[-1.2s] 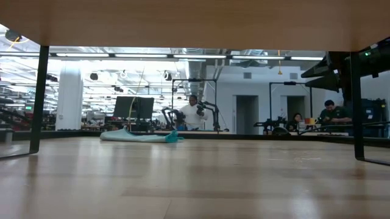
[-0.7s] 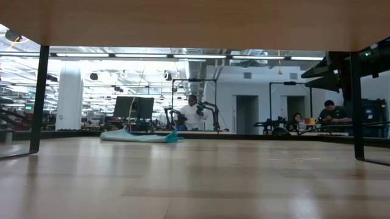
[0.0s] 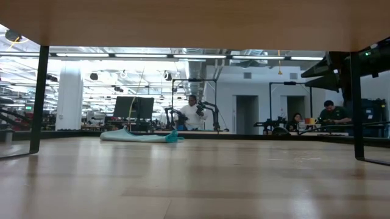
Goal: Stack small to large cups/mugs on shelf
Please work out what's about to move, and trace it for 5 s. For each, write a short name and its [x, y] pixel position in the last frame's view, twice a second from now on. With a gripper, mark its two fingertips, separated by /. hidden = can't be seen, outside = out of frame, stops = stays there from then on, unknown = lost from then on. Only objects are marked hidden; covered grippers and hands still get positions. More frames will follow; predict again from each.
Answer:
left gripper: outside outside outside outside outside outside outside [116, 54]/[116, 52] [106, 53]/[105, 51] [100, 57]/[99, 56] [99, 65]/[98, 63]
right gripper: [301, 75]/[305, 84] [299, 58]/[300, 67] [300, 57]/[301, 63] [301, 56]/[303, 57] [301, 56]/[303, 57] [307, 47]/[308, 48] [304, 47]/[306, 48] [302, 49]/[307, 57] [303, 52]/[307, 60] [303, 54]/[306, 58] [302, 59]/[304, 61]

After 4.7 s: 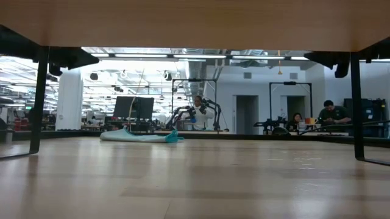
left gripper: [99, 61]/[99, 59] [99, 68]/[98, 66] [98, 76]/[97, 73] [100, 80]/[99, 78] [103, 83]/[102, 81] [105, 81]/[105, 79] [106, 76]/[106, 74] stops
right gripper: [303, 55]/[305, 57] [301, 62]/[303, 65] [298, 68]/[301, 73] [297, 71]/[300, 76] stops

